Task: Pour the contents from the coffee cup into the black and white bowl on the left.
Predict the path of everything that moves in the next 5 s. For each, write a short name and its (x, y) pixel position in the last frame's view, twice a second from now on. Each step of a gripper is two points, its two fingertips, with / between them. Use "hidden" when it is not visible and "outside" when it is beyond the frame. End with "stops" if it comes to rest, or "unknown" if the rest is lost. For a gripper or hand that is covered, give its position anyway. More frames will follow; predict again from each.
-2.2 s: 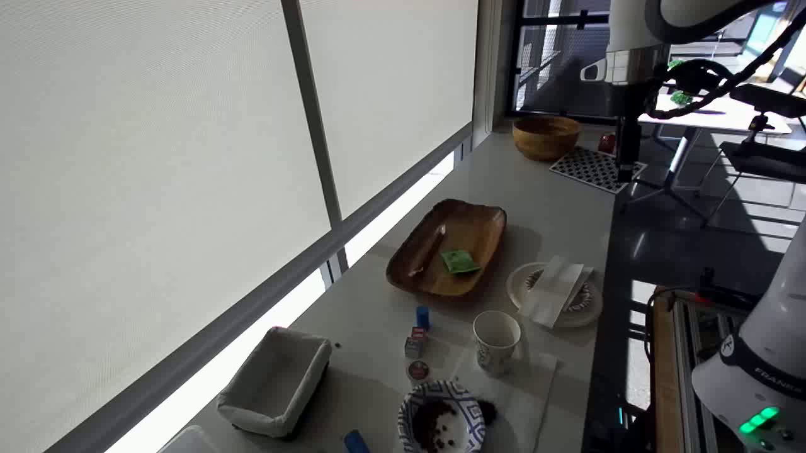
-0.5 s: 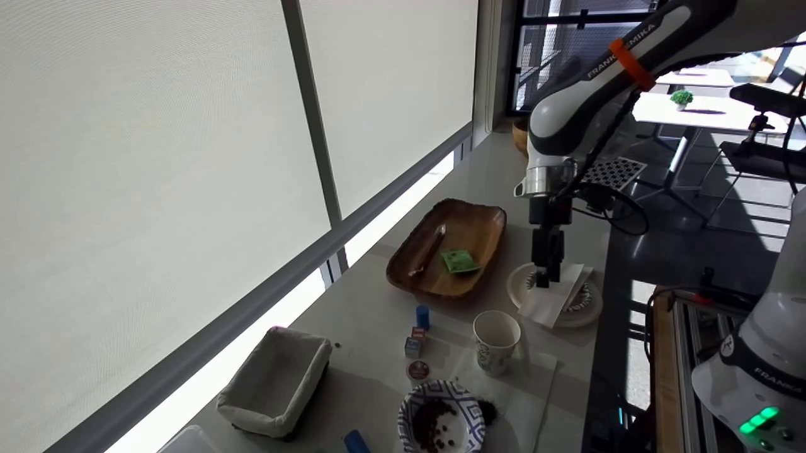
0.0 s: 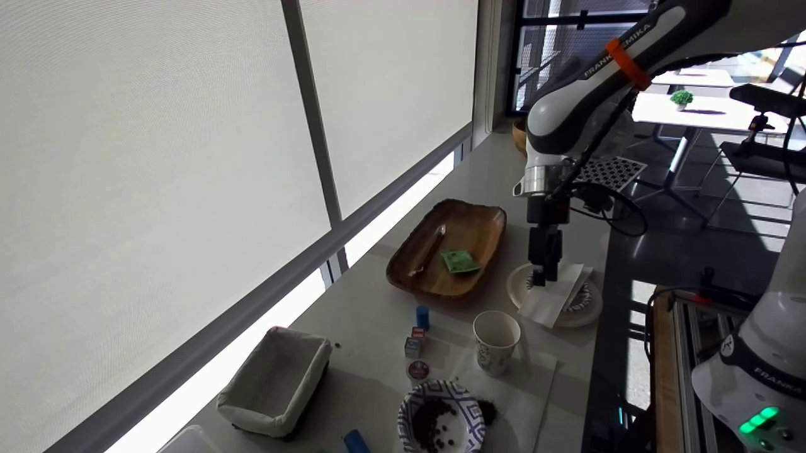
patterned paper coffee cup: (496, 342) (496, 342) (496, 342) (496, 342) (496, 342) (496, 342) (496, 342) (493, 344) (488, 344) (484, 337) (472, 335)
gripper: (551, 281)/(540, 285) (536, 303)/(514, 300) (514, 303)/(491, 304) (519, 306)/(506, 316) (516, 307)/(511, 320) (507, 313)/(505, 327) (494, 310)/(493, 325) (488, 320)/(487, 328) (486, 325)/(486, 326) (483, 318)/(483, 318) (470, 308)/(471, 309)

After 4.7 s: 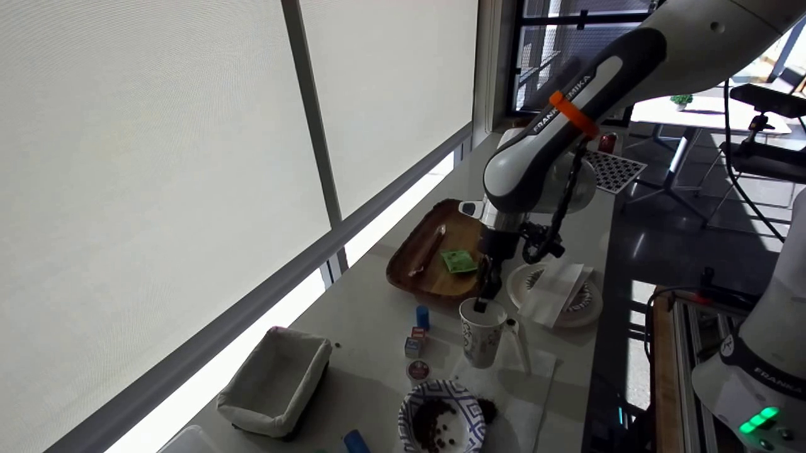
patterned paper coffee cup: (481, 331) (463, 338) (455, 349) (450, 359) (437, 364) (423, 368) (407, 367) (385, 365) (347, 350) (337, 338) (326, 326)
gripper: (479, 310)/(479, 311) (455, 312)/(456, 313) (444, 322)/(445, 323) (439, 332)/(440, 333) (413, 342)/(415, 344) (396, 333)/(398, 334) (400, 339)/(401, 340) (387, 334)/(389, 335) (335, 309)/(337, 310) (327, 305)/(329, 307) (315, 288)/(317, 290)

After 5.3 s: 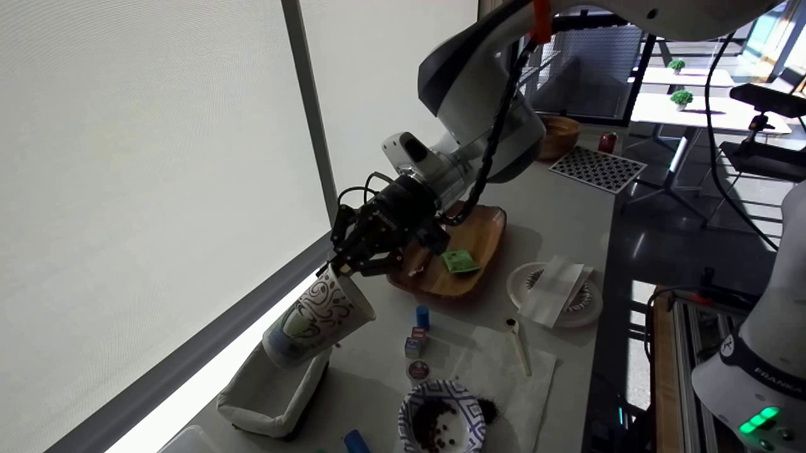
patterned paper coffee cup: (319, 318) (337, 320) (353, 320) (360, 314) (366, 307) (369, 299) (363, 273) (357, 247) (355, 238) (353, 239) (350, 230)
gripper: (321, 280)/(322, 282) (346, 284)/(347, 285) (354, 283)/(355, 285) (352, 274)/(354, 275) (361, 262)/(363, 263) (366, 267)/(368, 269) (360, 256)/(363, 257) (351, 210)/(353, 211) (351, 209)/(354, 210) (351, 214)/(354, 215) (348, 208)/(351, 209)

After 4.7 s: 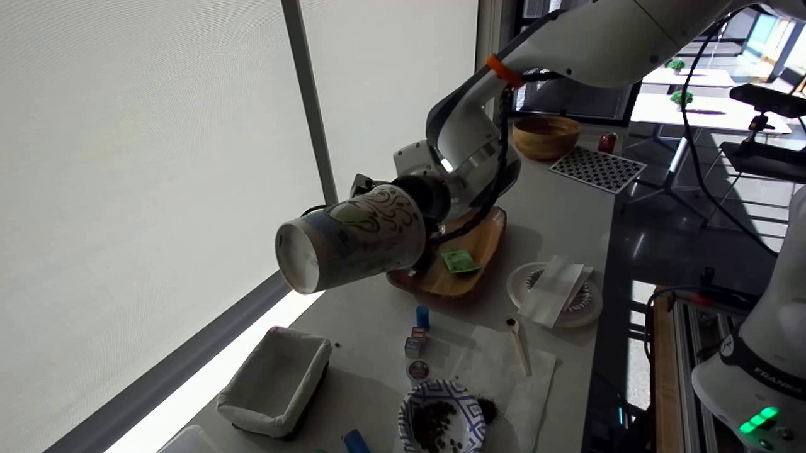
patterned paper coffee cup: (351, 238) (349, 223) (351, 213) (357, 205) (360, 203) (360, 205) (366, 200) (373, 193) (379, 193) (383, 204) (386, 216)
gripper: (350, 211)/(352, 212) (347, 199)/(349, 201) (355, 182)/(357, 183) (358, 179)/(360, 181) (358, 180)/(360, 182) (358, 182)/(361, 183) (362, 178)/(364, 180) (368, 170)/(371, 172) (371, 171)/(374, 173) (373, 178)/(375, 179) (378, 190)/(381, 192)

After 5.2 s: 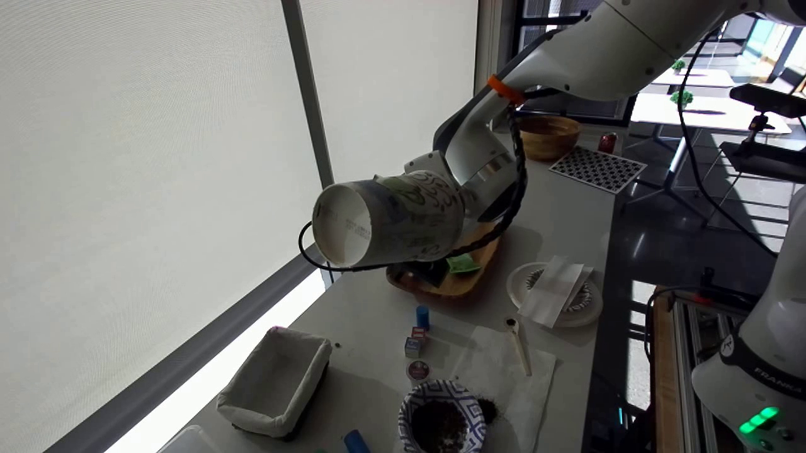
patterned paper coffee cup: (388, 220) (396, 246) (390, 271) (377, 289) (374, 297) (409, 315) (446, 331) (461, 326) (470, 315) (477, 316) (479, 320)
gripper: (380, 197)/(383, 198) (387, 220)/(389, 221) (382, 239)/(385, 241) (370, 255)/(373, 256) (368, 256)/(370, 257) (392, 281)/(394, 283) (427, 297)/(429, 298) (440, 297)/(442, 298) (449, 289)/(451, 290) (459, 295)/(460, 296) (460, 298)/(461, 299)

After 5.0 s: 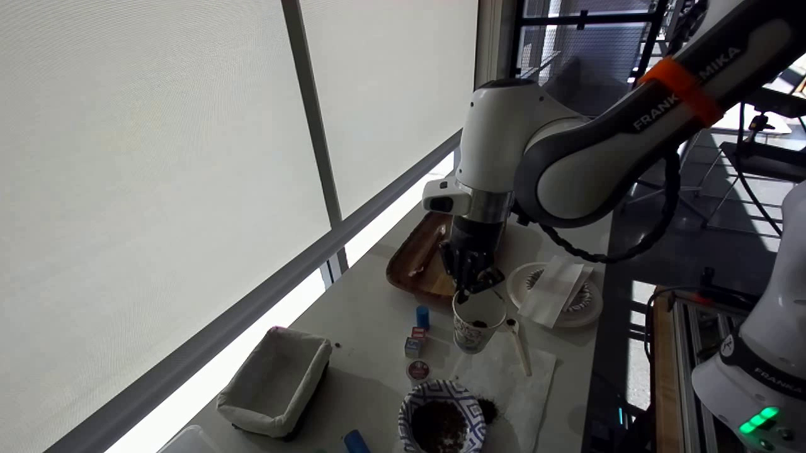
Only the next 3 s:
patterned paper coffee cup: (479, 320) (482, 331) (481, 344) (478, 351) stops
gripper: (460, 298)/(461, 299) (466, 311)/(468, 312) (464, 324)/(465, 325) (460, 330)/(467, 337) (450, 315)/(475, 337) (440, 290)/(470, 318) (460, 284)/(495, 306)

